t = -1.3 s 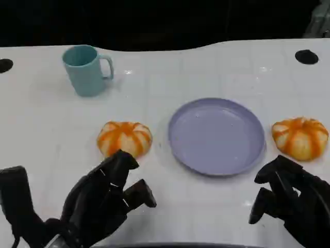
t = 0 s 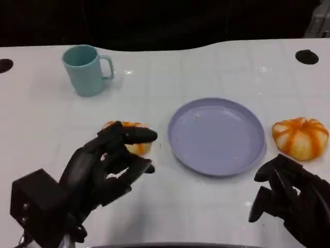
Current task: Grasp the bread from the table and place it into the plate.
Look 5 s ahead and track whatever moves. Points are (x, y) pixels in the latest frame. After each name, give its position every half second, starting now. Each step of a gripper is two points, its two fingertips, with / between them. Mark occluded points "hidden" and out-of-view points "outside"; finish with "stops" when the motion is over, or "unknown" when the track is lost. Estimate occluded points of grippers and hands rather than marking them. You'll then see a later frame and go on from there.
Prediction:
orange striped bread bun: (125, 140) (125, 141) (125, 143) (125, 144) (125, 144) (125, 144) (125, 143) (125, 142) (125, 142) (126, 133) (128, 120)
left gripper: (152, 169)/(155, 135) (137, 170)/(148, 118) (124, 170)/(144, 104) (119, 170)/(145, 104) (115, 174)/(142, 112) (117, 174)/(144, 112) (119, 168)/(142, 113) (121, 162)/(140, 120) (123, 160)/(139, 125) (123, 153)/(138, 119) (124, 140)/(137, 108)

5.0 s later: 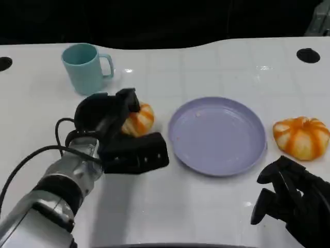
orange striped bread bun: (128, 120) (164, 116) (199, 113) (227, 114) (221, 133) (217, 152) stops
left gripper: (124, 140)/(137, 108) (158, 137)/(172, 104) (192, 133)/(208, 101) (218, 133)/(236, 101) (213, 146)/(234, 111) (207, 145)/(232, 101) (197, 139)/(209, 97) (187, 133)/(187, 94) (173, 155)/(164, 116) (158, 194)/(139, 156) (154, 202)/(135, 164)
right gripper: (254, 222)/(260, 181) (252, 222)/(258, 181) (250, 223)/(255, 181) (249, 223)/(253, 181) stops

